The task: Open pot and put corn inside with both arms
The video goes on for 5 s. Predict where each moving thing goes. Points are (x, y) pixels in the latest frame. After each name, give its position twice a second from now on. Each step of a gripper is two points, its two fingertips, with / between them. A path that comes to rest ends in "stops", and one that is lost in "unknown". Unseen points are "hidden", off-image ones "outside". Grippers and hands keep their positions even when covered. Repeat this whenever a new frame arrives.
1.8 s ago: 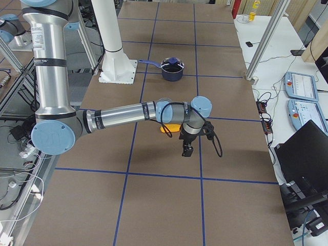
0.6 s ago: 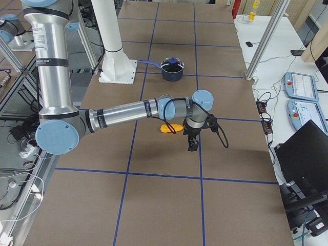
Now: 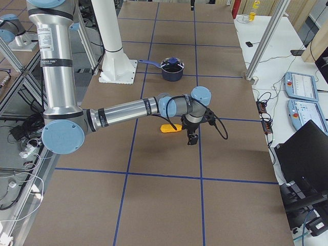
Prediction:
glass lid with blue knob: (173, 64) (173, 64) (173, 64) (173, 64) (173, 64) (173, 64) (173, 64) (173, 64) (175, 60) (178, 53) (182, 45)
robot's left gripper: (192, 5)/(191, 9) (193, 16)/(193, 20) (189, 26)/(189, 32) (184, 37)/(183, 44) (180, 48)/(179, 55) (176, 54)/(175, 61) (174, 58)/(173, 65) (173, 60)/(172, 65) (173, 57)/(172, 62) (177, 50)/(176, 54) (183, 40)/(181, 45)
robot's right gripper: (183, 130)/(189, 144) (181, 128)/(187, 142) (181, 119)/(188, 132) (182, 112)/(189, 125) (181, 111)/(186, 123) (174, 115)/(180, 126) (173, 117)/(179, 128) (172, 117)/(178, 129) (171, 119)/(176, 130) (166, 123)/(171, 134) (164, 126)/(168, 133)

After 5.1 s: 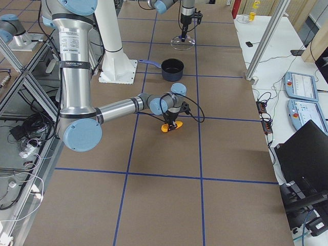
yellow corn cob: (172, 127) (178, 108) (180, 91) (176, 75) (171, 65) (171, 67) stops
glass lid with blue knob: (183, 43) (184, 37) (185, 34) (185, 33) (187, 33) (187, 33) (188, 34) (188, 35) (189, 36) stops
robot's left gripper: (184, 38)/(182, 42) (186, 30)/(185, 35) (187, 28)/(184, 32) (187, 28)/(184, 32) (189, 27)/(186, 30) (191, 27)/(188, 30) (191, 27)/(188, 30) (190, 28)/(188, 31) stops
robot's right gripper: (165, 125)/(168, 131) (172, 114)/(175, 118) (175, 90)/(178, 95) (169, 70)/(171, 75) (166, 63)/(167, 68) (168, 59)/(169, 65) (167, 59)/(169, 65) (168, 56)/(170, 66) (170, 57)/(173, 67) stops

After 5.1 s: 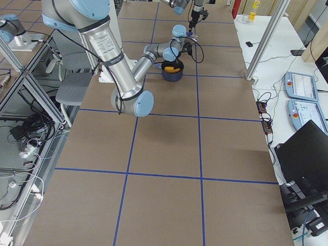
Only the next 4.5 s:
robot's left gripper: (192, 27)/(189, 32) (196, 9)/(193, 14) outside/(189, 3) stops
robot's right gripper: (172, 58)/(174, 68) (180, 60)/(182, 71) (186, 63)/(188, 74) (192, 75)/(194, 86) (198, 98)/(202, 111) (197, 121)/(202, 135) (187, 139)/(190, 155) (175, 150)/(177, 167) stops

